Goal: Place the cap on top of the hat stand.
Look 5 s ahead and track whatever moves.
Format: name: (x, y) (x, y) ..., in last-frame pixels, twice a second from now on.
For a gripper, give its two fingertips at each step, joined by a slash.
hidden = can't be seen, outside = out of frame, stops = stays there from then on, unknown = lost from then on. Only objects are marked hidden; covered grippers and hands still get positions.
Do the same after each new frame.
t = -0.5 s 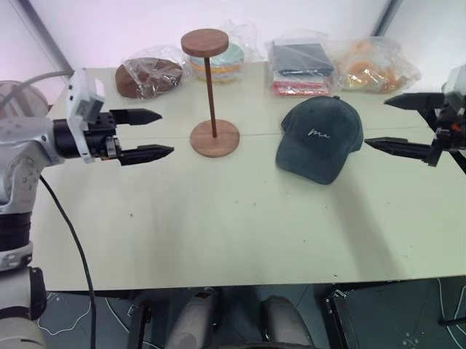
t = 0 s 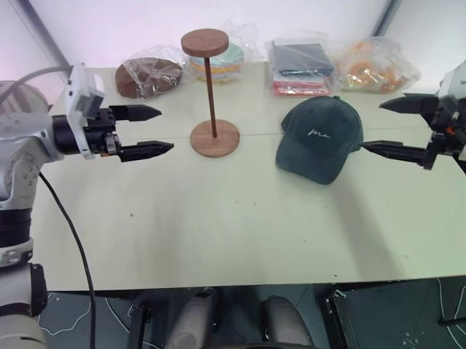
dark green baseball cap: (320, 139) (320, 139) (320, 139) (320, 139) (320, 139) (320, 139) (322, 139) (323, 139) (318, 135) (308, 120) (272, 75)
left gripper: (162, 113)/(174, 145) (165, 119)/(177, 150) (168, 125)/(181, 155) (172, 132)/(186, 162) (172, 136)/(187, 165) (168, 137)/(184, 168) (167, 137)/(185, 168) (168, 137)/(185, 168) (167, 137)/(184, 168) (167, 136)/(184, 166) (166, 134)/(184, 163)
right gripper: (379, 106)/(360, 145) (369, 114)/(347, 152) (360, 121)/(334, 159) (339, 144)/(313, 177) (327, 156)/(304, 185) (328, 158)/(308, 183) (343, 157)/(320, 182) (345, 166)/(335, 178) (343, 167)/(339, 172) (336, 151)/(332, 157) (308, 109)/(305, 115)

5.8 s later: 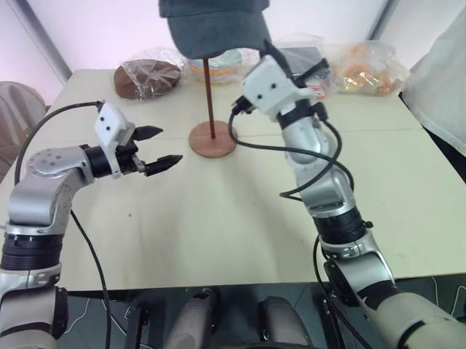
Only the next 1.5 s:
dark green baseball cap: (215, 1) (205, 34) (209, 62) (207, 75)
left gripper: (163, 130)/(183, 156) (162, 133)/(182, 159) (161, 135)/(180, 161) (155, 136)/(175, 161)
right gripper: (264, 40)/(261, 48) (253, 71)/(250, 80) (254, 98)/(249, 110) (260, 124)/(248, 151)

